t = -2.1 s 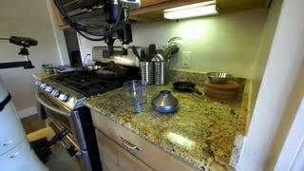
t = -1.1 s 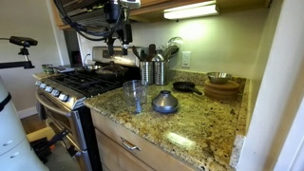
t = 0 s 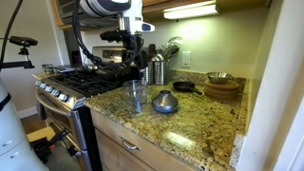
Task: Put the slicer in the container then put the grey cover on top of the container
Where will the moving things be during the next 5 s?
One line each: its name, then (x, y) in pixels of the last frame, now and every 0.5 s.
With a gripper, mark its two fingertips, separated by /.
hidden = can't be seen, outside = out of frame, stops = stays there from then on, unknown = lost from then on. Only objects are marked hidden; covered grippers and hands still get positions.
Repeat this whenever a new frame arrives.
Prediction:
clear plastic container: (136, 93) (136, 93) (136, 93) (132, 93) (129, 94) stops
gripper: (141, 77)/(129, 73) (141, 78)/(130, 74) (144, 90)/(133, 86) (147, 96)/(136, 90) (150, 92)/(138, 87) (149, 91)/(138, 85) (147, 96)/(136, 90) (145, 101)/(135, 94) (145, 103)/(136, 96) stops

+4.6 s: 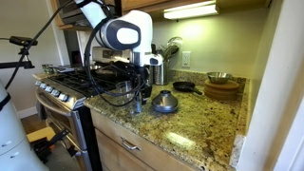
gripper: (144, 104)/(137, 99) (143, 102)/(137, 98) (142, 100)/(137, 98) (144, 100)/(136, 96) (140, 101)/(133, 98) (138, 100)/(130, 96) (136, 99)/(129, 96) (136, 98)/(128, 94) (139, 99)/(130, 94) (140, 101)/(133, 97) (139, 100)/(135, 98)

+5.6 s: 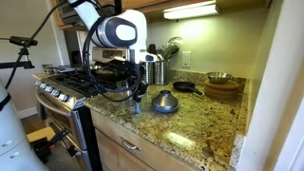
grey slicer blade: (137, 106) (138, 105) (137, 101) (136, 88) (135, 71) (131, 65) (130, 67) (129, 73) (128, 77) (128, 79) (129, 81)
gripper: (139, 101)/(135, 99) (138, 100)/(137, 100) (138, 98)/(137, 97) (137, 83)/(135, 83) (135, 64)/(133, 64) (131, 58)/(129, 59) (129, 62)/(127, 62) (129, 68)/(127, 68) (129, 71)/(127, 71) (130, 73)/(129, 73) (130, 76)/(128, 76)

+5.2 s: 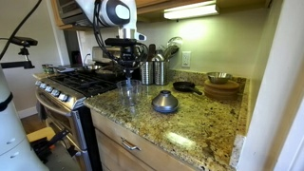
grey slicer blade: (129, 82) (129, 84) (130, 88) (130, 89) (130, 90) (131, 91) (131, 92) (131, 93) (131, 93) (130, 94) (128, 96)
gripper: (130, 77)/(128, 77) (130, 79)/(128, 79) (131, 82)/(129, 82) (132, 83)/(130, 83) (132, 84)/(130, 84) stops

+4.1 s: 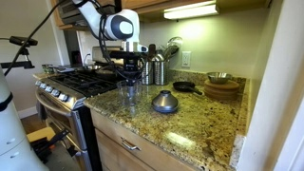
grey slicer blade: (131, 93) (129, 94) (127, 96) stops
gripper: (132, 86)/(130, 86) (132, 86)/(130, 86) (132, 86)/(129, 86) (128, 99)/(119, 97) (131, 94)/(120, 92) (134, 80)/(119, 79) (143, 72)/(129, 72) (159, 75)/(144, 74) (166, 80)/(152, 78) (167, 81)/(152, 79) (169, 88)/(154, 85)

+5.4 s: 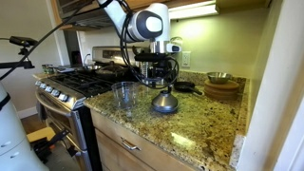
grey domed cover: (165, 102) (165, 102) (165, 102) (166, 101) (167, 98) (166, 87) (156, 77) (143, 72) (135, 74) (128, 77) (122, 79)
gripper: (169, 91)/(155, 88) (172, 94)/(157, 91) (170, 96)/(159, 94) (170, 95)/(161, 93) (171, 91)/(161, 90) (170, 80)/(160, 80) (160, 68)/(149, 69) (147, 63)/(136, 64) (139, 66)/(128, 68) (133, 69)/(122, 70) (126, 71)/(115, 71)

